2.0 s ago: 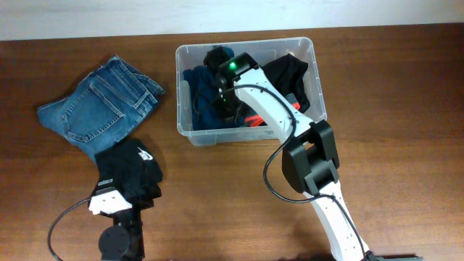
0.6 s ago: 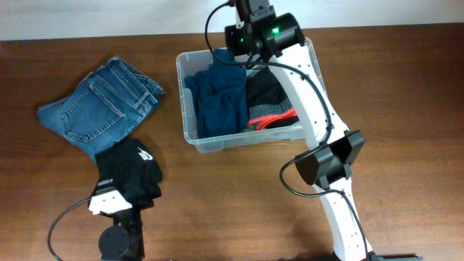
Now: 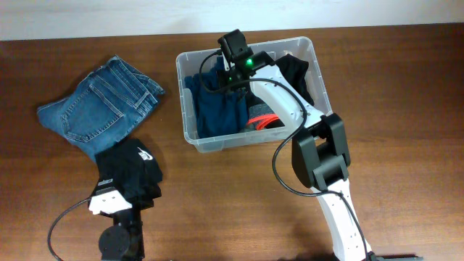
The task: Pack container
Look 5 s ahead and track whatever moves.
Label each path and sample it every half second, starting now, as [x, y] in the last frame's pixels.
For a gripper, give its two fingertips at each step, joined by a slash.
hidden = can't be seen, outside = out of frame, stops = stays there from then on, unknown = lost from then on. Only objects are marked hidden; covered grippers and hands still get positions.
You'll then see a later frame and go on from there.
left gripper: [100, 174]/[145, 170] [100, 174]/[145, 170] [100, 174]/[145, 170] [100, 174]/[145, 170] [100, 174]/[145, 170] [100, 174]/[145, 170] [98, 174]/[143, 170] [95, 174]/[141, 170] [88, 174]/[135, 169] [52, 137]/[104, 138] [83, 115]/[125, 112]
right gripper: [224, 86]/[233, 87] [220, 70]/[230, 71] outside outside outside outside outside outside outside outside outside

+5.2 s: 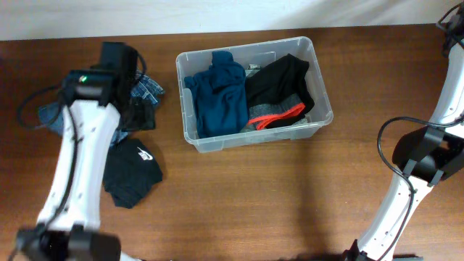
black garment with white logo: [129, 171] [129, 171] [129, 171] [129, 171] [130, 172] [129, 127] [136, 81] [154, 62] [174, 53] [187, 50] [222, 49]
left gripper: [102, 112]/[139, 105] [107, 131]/[139, 128] [112, 151]/[138, 150] [119, 165]/[137, 166] [125, 166]/[135, 167] [123, 122]/[130, 122] [130, 75]/[136, 75] [146, 58]/[153, 58] [165, 51]/[171, 51] [179, 49]/[185, 49] [216, 52]/[223, 52]

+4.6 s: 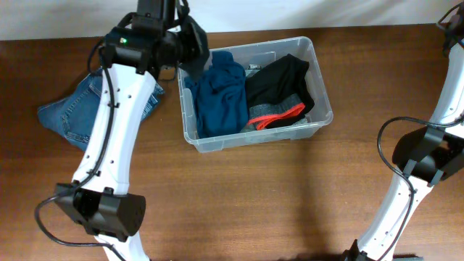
black garment with white logo: [190, 49] [231, 49] [246, 92] [249, 100] [244, 86] [243, 82] [243, 82] [243, 82] [243, 82] [245, 82] [249, 82]
left gripper: [181, 49]/[188, 49] [225, 52]/[231, 53] [239, 92]/[245, 93] [241, 101]/[248, 102] [239, 86]/[246, 88] [239, 82]/[245, 84] [239, 82]/[245, 84] [239, 82]/[245, 84] [239, 82]/[245, 84] [240, 81]/[247, 83] [243, 80]/[249, 82]

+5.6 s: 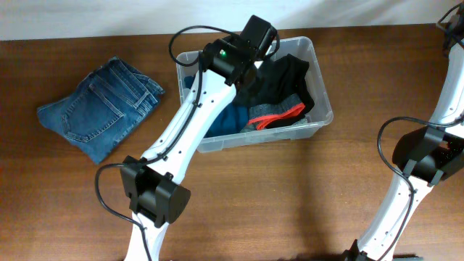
black garment with white logo: [253, 82] [267, 78] [283, 70] [288, 88] [273, 101] [257, 104] [250, 106] stops
left gripper: [246, 78]/[252, 81] [260, 76]/[265, 79] [278, 71]/[281, 76] [280, 85]/[283, 89] [255, 98]/[260, 102] [232, 95]/[243, 99] [217, 79]/[239, 84] [220, 74]/[244, 79] [230, 94]/[245, 98] [231, 115]/[240, 118] [231, 93]/[239, 96]

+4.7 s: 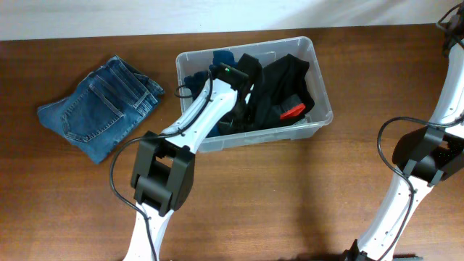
left gripper: [229, 123]/[238, 126] [231, 93]/[239, 96] [232, 94]/[240, 96] [237, 92]/[245, 94] [247, 86]/[255, 88] [254, 97]/[262, 100] [246, 92]/[254, 95] [228, 92]/[236, 94] [210, 89]/[219, 91] [186, 65]/[194, 67] outside

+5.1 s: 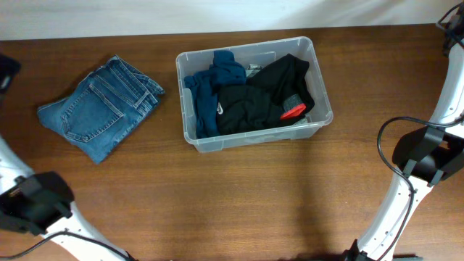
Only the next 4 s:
folded blue jeans: [102, 108] [102, 108] [102, 108] [102, 108] [102, 108] [101, 102] [94, 92] [79, 63] [143, 19]
left gripper: outside [41, 104]/[33, 139] [64, 113]/[56, 144] [82, 110]/[67, 141] [88, 123]/[76, 138] [82, 118]/[73, 128] [72, 103]/[65, 110] [56, 51]/[52, 58] outside

